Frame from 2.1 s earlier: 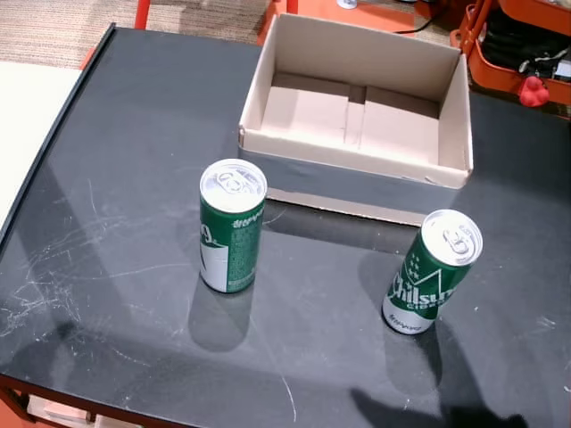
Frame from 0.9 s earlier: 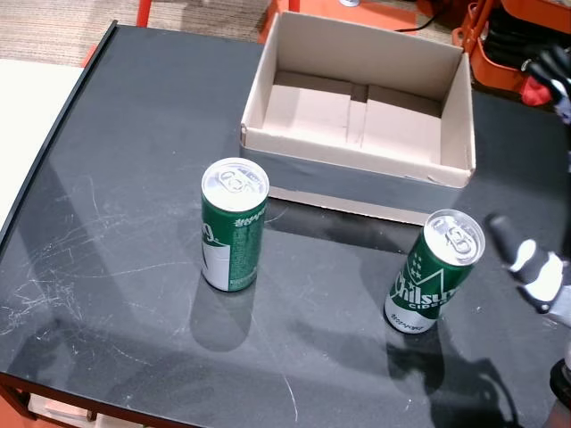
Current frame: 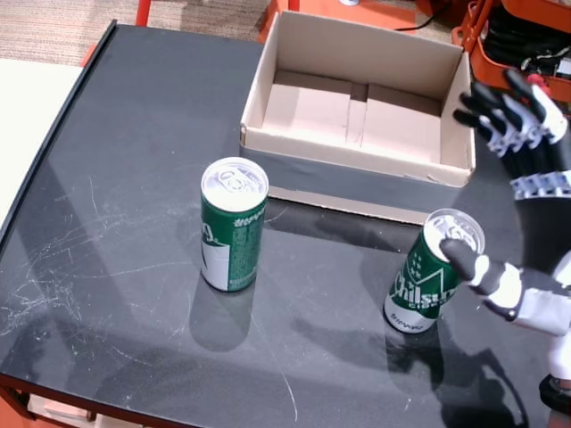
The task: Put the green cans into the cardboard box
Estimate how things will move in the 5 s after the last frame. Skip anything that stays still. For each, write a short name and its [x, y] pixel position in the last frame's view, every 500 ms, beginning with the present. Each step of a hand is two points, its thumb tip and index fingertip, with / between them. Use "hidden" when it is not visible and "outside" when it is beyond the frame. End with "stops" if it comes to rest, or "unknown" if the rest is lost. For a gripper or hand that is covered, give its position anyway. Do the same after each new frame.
green soda can: [431, 274] [431, 274] [431, 274] [431, 274] [431, 274] [431, 274] [431, 274] [431, 274] [431, 274] [428, 274] [416, 272]
right robot hand: [445, 244]/[509, 74] [414, 277]/[454, 135] [427, 246]/[473, 83] [440, 216]/[492, 31] [438, 216]/[485, 43] [427, 237]/[461, 99] [424, 242]/[454, 114] [408, 264]/[431, 143] [400, 273]/[421, 163] [390, 274]/[405, 188] [373, 277]/[382, 215]

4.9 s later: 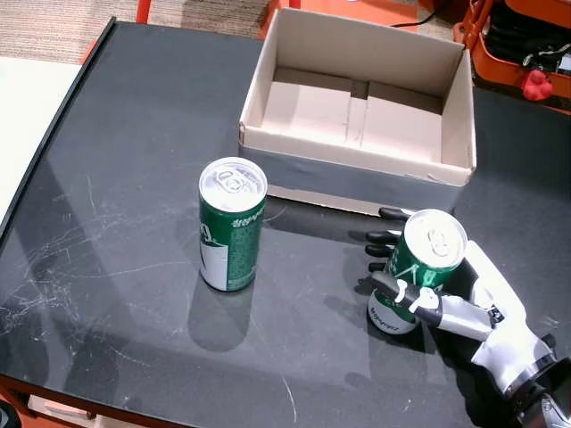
green soda can: [417, 273] [420, 271] [430, 230] [434, 131] hidden hidden hidden [353, 24] [354, 24] [348, 38] [337, 62]
right robot hand: [374, 277]/[382, 212] [371, 272]/[384, 233] [371, 229]/[385, 202] [370, 138]/[376, 75] outside outside outside [344, 62]/[359, 3] [346, 62]/[360, 3] [353, 71]/[361, 2] [361, 85]/[359, 1]

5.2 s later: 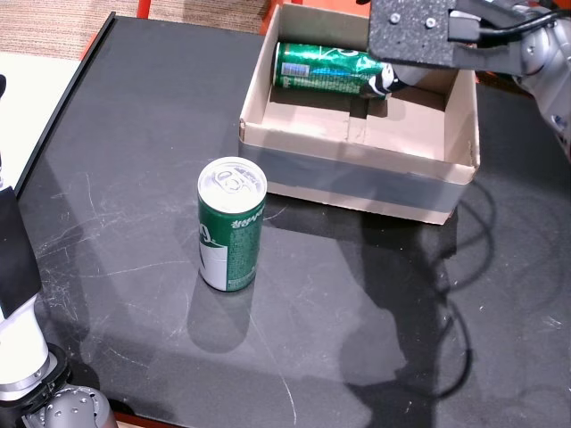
left robot hand: outside outside outside [98, 175]/[102, 21] [270, 157]/[278, 0] [315, 177]/[330, 11] [308, 198]/[332, 30] [312, 215]/[336, 50] [325, 243]/[360, 109] [319, 243]/[346, 108] [306, 233]/[327, 98]
right robot hand: [364, 91]/[359, 0] [345, 80]/[372, 35] [525, 267]/[516, 209] [521, 251]/[514, 189] [507, 252]/[511, 177] [501, 248]/[511, 164] [493, 243]/[510, 152] [492, 261]/[517, 156] [544, 240]/[525, 191] [540, 267]/[535, 194] [551, 258]/[540, 202]

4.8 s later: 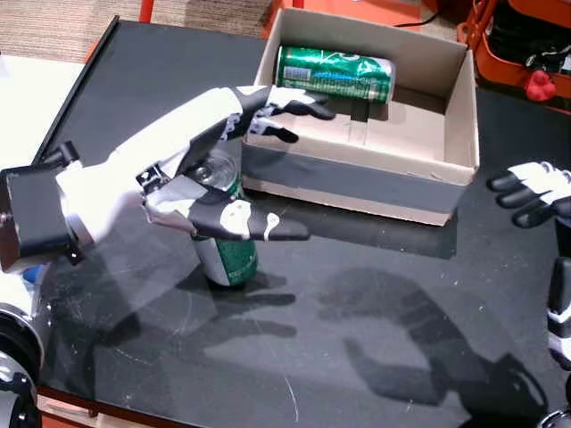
green soda can: [218, 218] [230, 249] [234, 258] stops
left robot hand: [306, 233]/[327, 98] outside outside [281, 266]/[401, 48] [276, 293]/[407, 88] [262, 267]/[369, 115] [253, 229]/[330, 116] [248, 229]/[317, 116] [241, 248]/[312, 132] [227, 286]/[299, 170] [229, 301]/[301, 205]
right robot hand: [564, 261]/[553, 207] [526, 252]/[512, 192] [501, 252]/[489, 187] [481, 266]/[488, 175] [468, 284]/[492, 172] [469, 289]/[495, 175] [471, 298]/[501, 180] [476, 297]/[507, 182] [474, 292]/[505, 178] [466, 284]/[501, 164] [468, 273]/[499, 157]

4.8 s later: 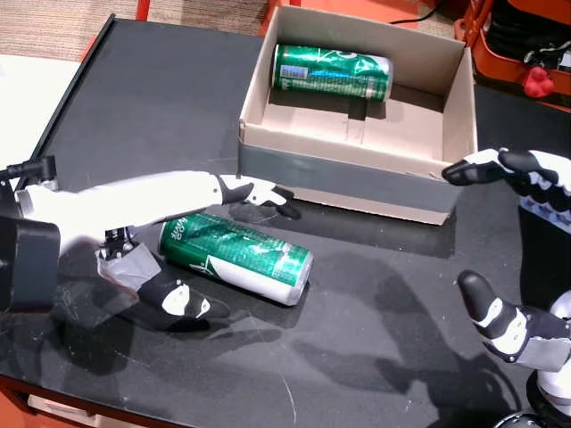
green soda can: [332, 71] [332, 71] [343, 62] [344, 61] [345, 60] [345, 60] [345, 60] [345, 60] [352, 62] [357, 65] [351, 64]
green soda can: [236, 256] [239, 253] [236, 259] [236, 259] [236, 259] [236, 258] [236, 257] [236, 256] [245, 254] [252, 253] [242, 252]
open cardboard box: [356, 118] [356, 118] [357, 106] [357, 106] [357, 106] [357, 106] [357, 106] [357, 106] [363, 107] [367, 107] [363, 106]
left robot hand: [227, 311]/[298, 215] [232, 289]/[304, 193] [259, 225]/[319, 127] [249, 239]/[312, 142] [239, 254]/[306, 157] [233, 268]/[301, 176] [227, 283]/[297, 195] [221, 298]/[293, 215] [236, 294]/[304, 222] [250, 288]/[315, 226] [242, 288]/[307, 225]
right robot hand: [466, 276]/[501, 157] [470, 269]/[497, 157] [487, 266]/[514, 153] [503, 261]/[533, 150] [520, 256]/[552, 146] [534, 257]/[559, 154] [547, 260]/[562, 165] [560, 263]/[566, 176] [567, 270]/[561, 191] [569, 276]/[551, 202] [569, 275]/[538, 194]

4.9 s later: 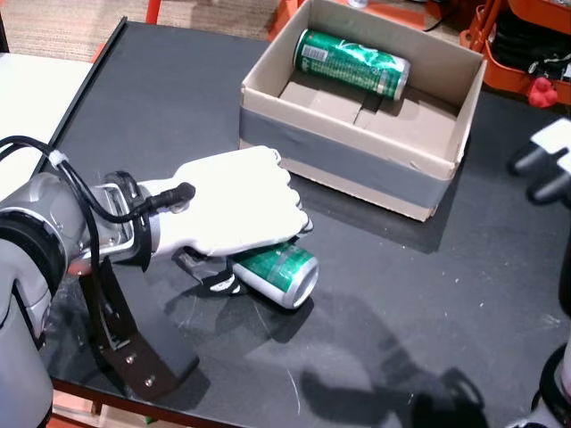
green soda can: [244, 254] [231, 242] [218, 231] [200, 164] [188, 83] [232, 65] [291, 62] [352, 51] [377, 33] [363, 28] [365, 62]
left robot hand: [244, 290]/[310, 228] [234, 279]/[294, 214] [223, 269]/[279, 201] [214, 208]/[253, 127] [194, 132]/[241, 51] [230, 109]/[289, 37] [282, 98]/[351, 36] [348, 93]/[408, 27] [378, 76]/[427, 6] [363, 61]/[404, 0] [355, 42]/[394, 0]
right robot hand: [569, 276]/[535, 194] [569, 268]/[547, 190] [569, 260]/[558, 186] [568, 239]/[553, 169] [533, 220]/[556, 128] [501, 199]/[532, 107] [472, 177]/[500, 92] [494, 153]/[478, 86] [489, 160]/[430, 116] [441, 182]/[379, 160] [438, 164]/[376, 138]

